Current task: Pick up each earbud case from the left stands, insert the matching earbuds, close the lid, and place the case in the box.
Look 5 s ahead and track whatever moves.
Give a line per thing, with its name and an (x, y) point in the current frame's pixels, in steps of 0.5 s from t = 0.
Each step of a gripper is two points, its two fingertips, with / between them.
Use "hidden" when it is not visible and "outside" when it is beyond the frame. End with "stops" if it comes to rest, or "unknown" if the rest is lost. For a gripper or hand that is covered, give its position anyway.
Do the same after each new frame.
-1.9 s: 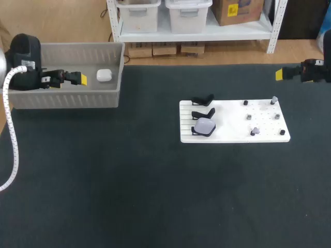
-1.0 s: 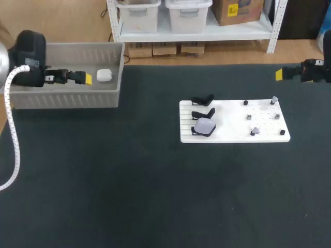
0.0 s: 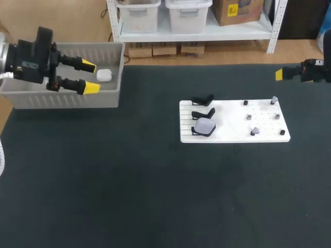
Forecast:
robot's left gripper: (94, 70)/(98, 88) (102, 78)/(102, 96) (128, 89)/(126, 112) (129, 90)/(128, 112) (150, 106)/(148, 129) (168, 111)/(166, 135) (180, 119)/(179, 133) (184, 120)/(184, 136) (190, 118)/(190, 134) (193, 119)/(193, 134) (197, 120)/(197, 134)

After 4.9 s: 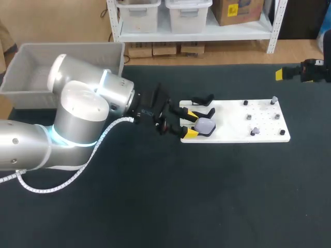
lavender earbud case: (205, 126) (205, 126) (205, 126) (205, 126) (206, 123) (206, 119) (208, 115) (208, 112) stops
robot's left gripper: (196, 120)/(196, 134) (199, 120)/(199, 133) (201, 122)/(201, 133) (202, 123)/(202, 133) (203, 125)/(203, 131) (203, 114)/(203, 120) (203, 112)/(203, 118) (209, 112)/(209, 119) stops
robot's right gripper: (278, 77)/(301, 79) (278, 77)/(301, 79) (278, 77)/(301, 79) (278, 77)/(301, 79) (278, 77)/(301, 79) (278, 77)/(301, 79) (278, 77)/(301, 79) (278, 77)/(301, 79) (273, 78)/(296, 77) (255, 104)/(279, 101) (226, 115)/(253, 111)

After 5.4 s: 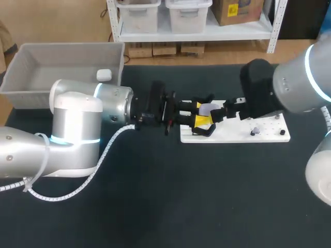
robot's right gripper: (212, 120)/(240, 117) (211, 121)/(239, 118) (212, 118)/(239, 116) (215, 113)/(242, 111) (225, 94)/(252, 88) (250, 94)/(278, 84) (270, 93)/(298, 82) (273, 94)/(299, 84) (271, 93)/(297, 84) (267, 98)/(293, 88) (264, 103)/(288, 90)

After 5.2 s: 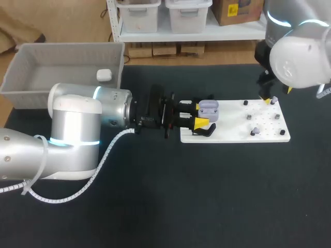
lavender earbud: (274, 100) (274, 100) (274, 100) (274, 100) (274, 100) (274, 100) hidden (284, 93) (287, 93) (282, 92) (265, 96)
robot's right gripper: (267, 102)/(285, 93) (271, 102)/(282, 95) (272, 104)/(281, 98) (272, 105)/(281, 98) (273, 104)/(281, 98) (274, 103)/(278, 100) (276, 99)/(280, 96) (282, 93)/(288, 91) (285, 94)/(291, 94) (283, 95)/(289, 94) (264, 98)/(271, 99)

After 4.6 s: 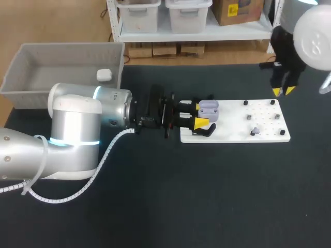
lavender earbud: (281, 91) (261, 97) (254, 98) (244, 99) (226, 102) (213, 106) (212, 107) stops
robot's right gripper: (278, 94)/(284, 93) (258, 98)/(265, 99) (253, 100)/(260, 101) (241, 97)/(248, 99) (223, 107)/(230, 108) (211, 108)/(218, 109) (211, 109)/(218, 110) (213, 111)/(220, 112) (212, 110)/(219, 112) stops

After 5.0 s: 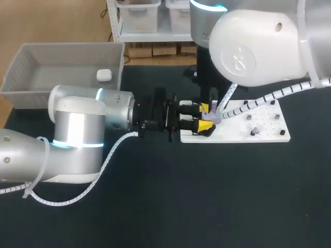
robot's right gripper: (212, 112)/(218, 114) (212, 112)/(218, 114) (213, 111)/(220, 113) (214, 112)/(221, 114) (202, 109)/(223, 114) (227, 124)/(253, 127) (249, 132)/(277, 137) (256, 133)/(273, 138) (251, 133)/(267, 138) (250, 132)/(263, 136) (253, 132)/(263, 135)

